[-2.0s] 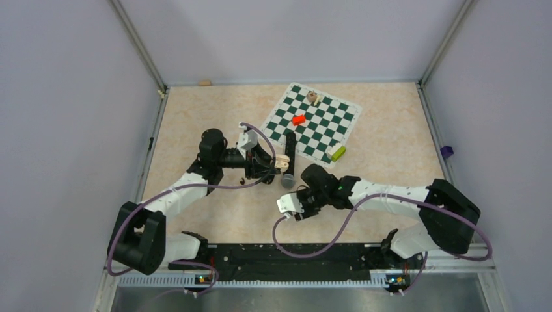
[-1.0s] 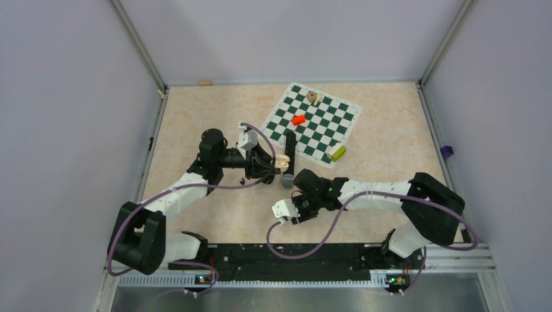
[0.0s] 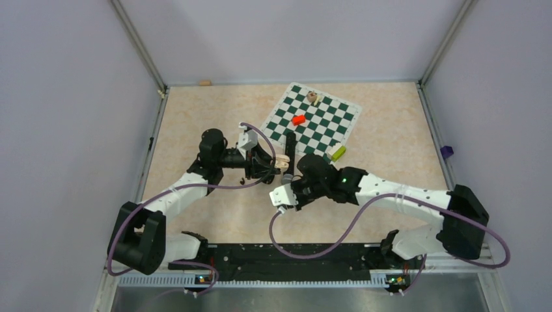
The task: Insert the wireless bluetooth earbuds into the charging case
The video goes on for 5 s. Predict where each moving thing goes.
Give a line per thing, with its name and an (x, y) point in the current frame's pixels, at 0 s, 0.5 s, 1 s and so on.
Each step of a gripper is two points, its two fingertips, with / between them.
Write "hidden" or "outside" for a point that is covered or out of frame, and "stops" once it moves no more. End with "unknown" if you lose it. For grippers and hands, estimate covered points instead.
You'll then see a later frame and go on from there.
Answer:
beige charging case: (282, 161) (282, 161) (280, 160) (280, 157) (279, 154) stops
robot's right gripper: (287, 198)/(286, 195) (284, 174)/(283, 170) (288, 156)/(288, 152) (284, 149)/(285, 145) (284, 154)/(285, 150) (283, 150)/(284, 147) (283, 148)/(285, 145) (283, 151)/(284, 147) stops

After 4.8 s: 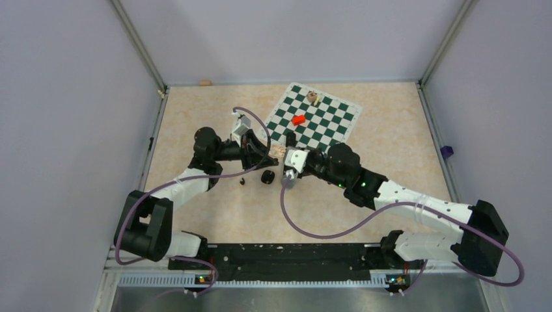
beige charging case: (277, 151) (277, 153) (278, 156) (278, 162) (278, 169) (274, 164) (267, 156) (238, 142) (238, 151) (239, 161) (244, 164)
robot's left gripper: (279, 157)/(279, 161) (279, 158)/(279, 163) (279, 160)/(279, 165) (278, 165)/(278, 170) (278, 170)/(277, 176) (278, 171)/(278, 177) (266, 157)/(266, 163) (238, 145)/(239, 150) (237, 161)/(238, 166) (239, 163)/(239, 169) (245, 173)/(244, 178)
robot's right gripper: (286, 152)/(288, 147) (287, 153)/(288, 150) (287, 156)/(288, 153) (287, 159)/(287, 156) (289, 165)/(289, 162) (291, 166)/(291, 164) (313, 182)/(311, 173) (310, 218)/(306, 206) (307, 207)/(303, 192) (310, 206)/(306, 191) (305, 212)/(301, 198)

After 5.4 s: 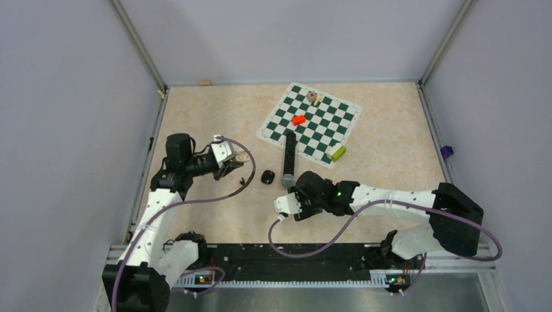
robot's right gripper: (305, 204)/(302, 190) (310, 207)/(306, 193) (305, 199)/(302, 185) (315, 208)/(306, 198) (308, 208)/(302, 203) (304, 206)/(299, 202) (300, 206)/(299, 205) (301, 209)/(296, 203) (302, 210)/(298, 203) (302, 218)/(298, 210) (299, 218)/(296, 211)

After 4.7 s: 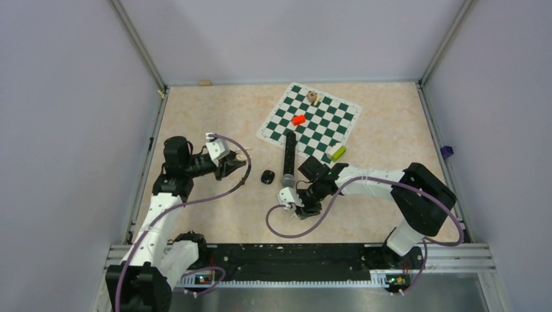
beige charging case: (241, 156) (241, 155) (241, 155) (241, 155) (240, 155) (239, 154) (239, 154) (241, 156) (250, 162) (256, 167) (256, 168)
white earbud: (295, 215) (294, 215) (294, 215) (294, 215) (294, 215) (293, 215) (293, 214) (287, 197) (274, 173) (263, 172) (261, 172)
robot's left gripper: (243, 156)/(245, 162) (242, 156)/(244, 161) (241, 156)/(244, 161) (242, 156)/(244, 162) (242, 156)/(244, 162) (241, 156)/(243, 162) (238, 155)/(241, 160) (239, 156)/(242, 161) (250, 160)/(251, 167) (254, 166)/(255, 173) (254, 168)/(255, 175)
robot's right gripper: (301, 218)/(297, 211) (297, 218)/(295, 212) (296, 216)/(296, 214) (298, 214)/(295, 203) (294, 213)/(295, 202) (294, 223)/(294, 213) (293, 217)/(293, 214) (289, 196)/(289, 194) (275, 165)/(275, 163) (273, 174)/(273, 172) (272, 174)/(272, 172)

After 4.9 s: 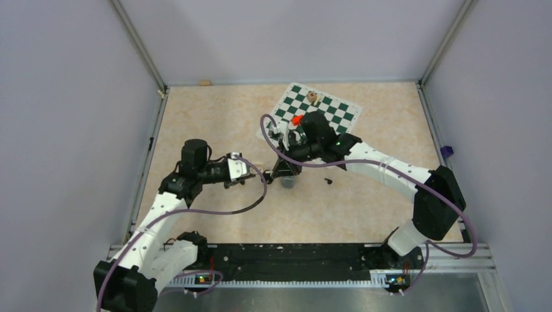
robot's right gripper: (272, 175)/(272, 173) (269, 173)/(269, 171) (266, 172)/(267, 170) (265, 172)/(265, 170) (263, 172)/(264, 171) (262, 171)/(262, 170) (261, 171)/(262, 170) (257, 173)/(261, 167) (262, 161)/(265, 151) (277, 158)/(276, 141) (273, 169)/(270, 150)

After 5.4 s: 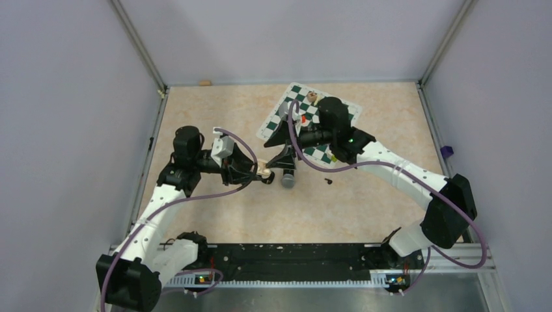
beige charging case: (264, 169) (263, 171) (263, 169) (262, 166) (262, 166) (262, 167) (262, 169) (260, 159) (264, 149) (268, 145) (267, 153)
robot's left gripper: (263, 170)/(262, 176) (263, 173)/(262, 179) (262, 170)/(261, 177) (262, 170)/(261, 176) (262, 169)/(261, 176) (262, 169)/(261, 176) (261, 169)/(261, 176) (260, 161)/(261, 167) (261, 150)/(263, 155) (267, 149)/(270, 150) (263, 157)/(268, 157)
robot's right gripper: (265, 165)/(264, 147) (266, 170)/(262, 148) (268, 173)/(261, 149) (262, 174)/(262, 149) (261, 171)/(261, 147) (264, 168)/(263, 143) (271, 183)/(261, 158) (277, 189)/(264, 165) (315, 144)/(334, 118) (317, 150)/(336, 129) (317, 145)/(337, 125)

